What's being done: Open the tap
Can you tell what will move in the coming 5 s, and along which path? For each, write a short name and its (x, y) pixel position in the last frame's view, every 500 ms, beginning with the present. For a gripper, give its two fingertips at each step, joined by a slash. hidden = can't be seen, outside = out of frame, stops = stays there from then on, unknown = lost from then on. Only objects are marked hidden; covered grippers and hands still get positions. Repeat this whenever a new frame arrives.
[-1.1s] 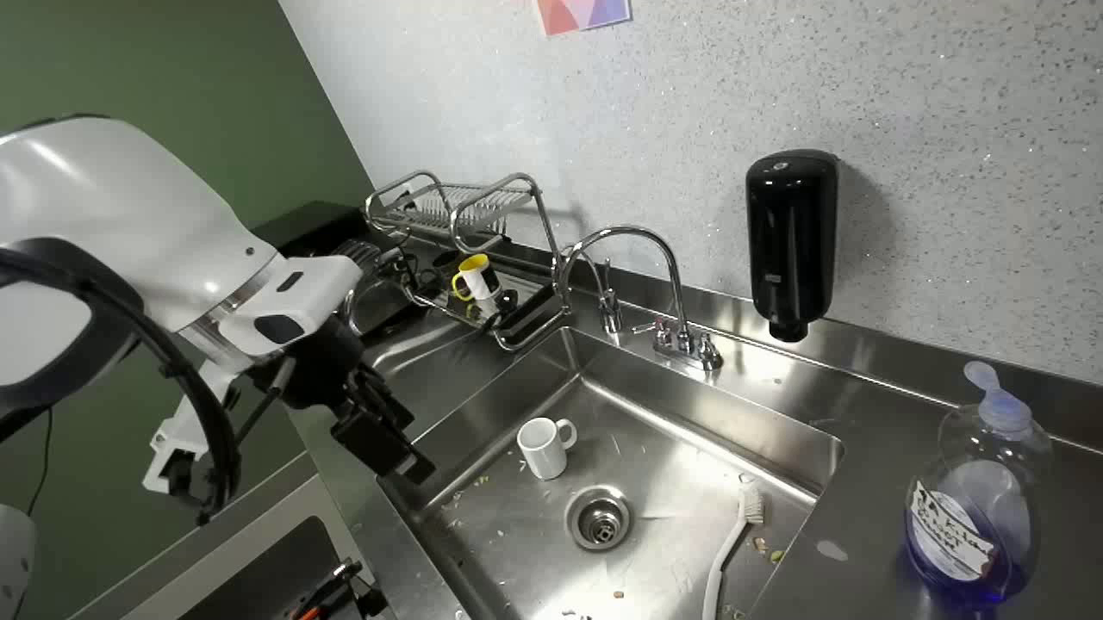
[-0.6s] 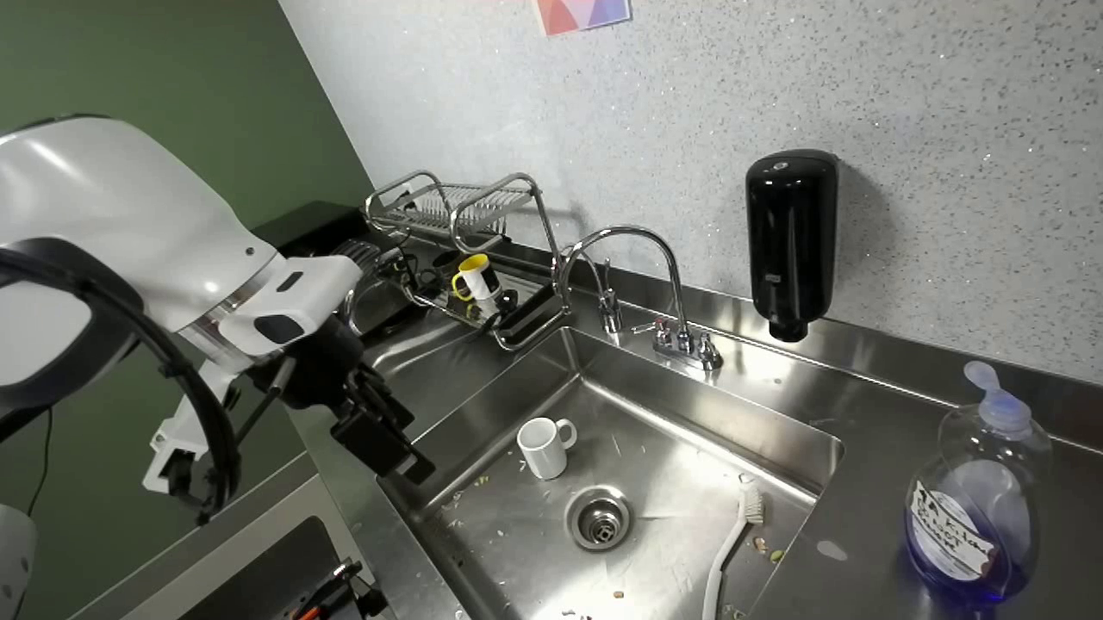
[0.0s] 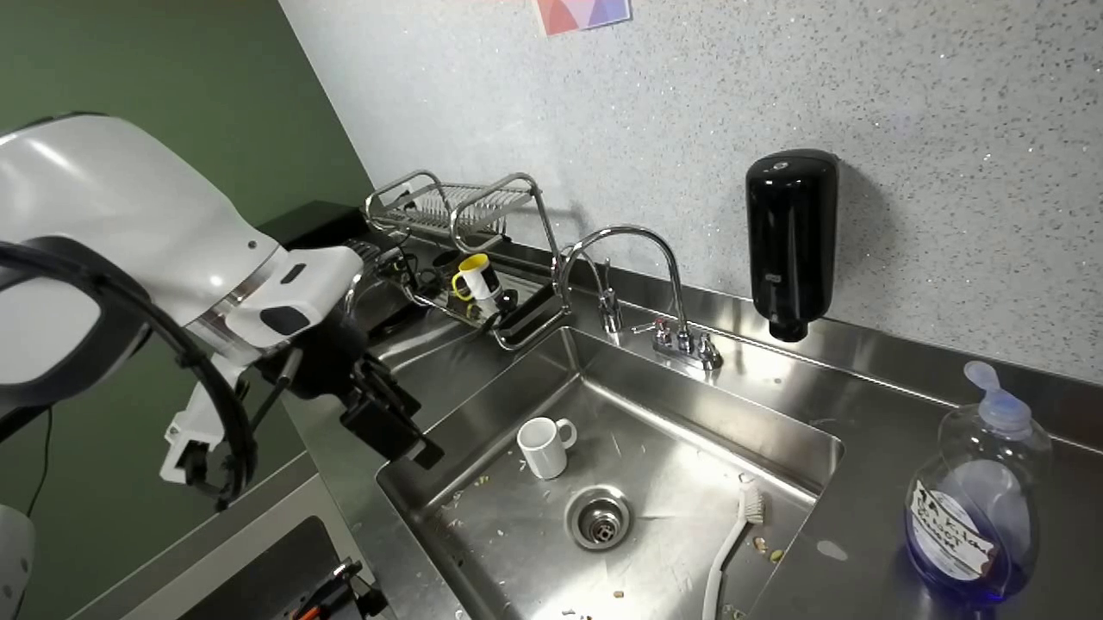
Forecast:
gripper: (438, 455)/(416, 412) (535, 377)/(500, 352) (626, 377)/(585, 354) (638, 375)/(597, 353) (641, 373)/(603, 348) (686, 373)/(651, 351) (687, 366)/(673, 357) (684, 359)/(684, 358) (702, 354)/(701, 354) (712, 356)/(712, 356) (719, 354)/(718, 354)

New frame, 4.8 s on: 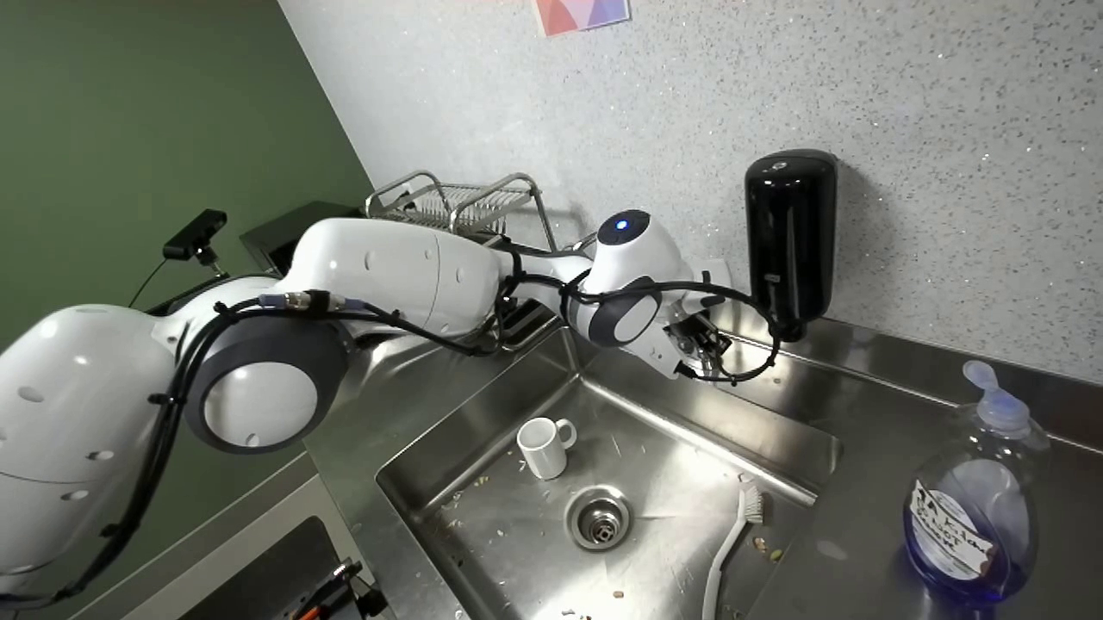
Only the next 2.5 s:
gripper: (715, 355)/(715, 355) (724, 352)/(723, 351) (727, 350)/(726, 350) (731, 349)/(731, 349) (687, 358)/(686, 358) (658, 371)/(658, 370)

